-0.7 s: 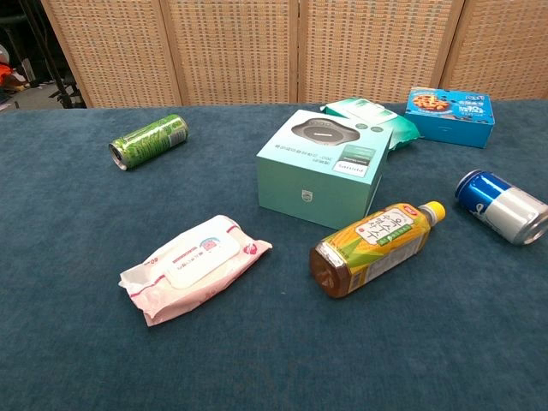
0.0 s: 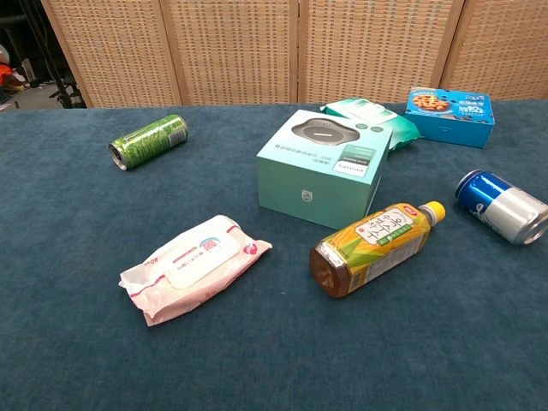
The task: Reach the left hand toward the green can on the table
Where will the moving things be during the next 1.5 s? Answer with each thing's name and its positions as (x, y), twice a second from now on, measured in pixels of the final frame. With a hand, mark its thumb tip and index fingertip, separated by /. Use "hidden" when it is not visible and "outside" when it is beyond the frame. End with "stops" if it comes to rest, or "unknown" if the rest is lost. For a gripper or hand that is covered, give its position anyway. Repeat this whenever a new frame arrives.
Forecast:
left robot hand: outside (14, 108)/(33, 33) (95, 137)/(103, 90) (126, 162)/(130, 121)

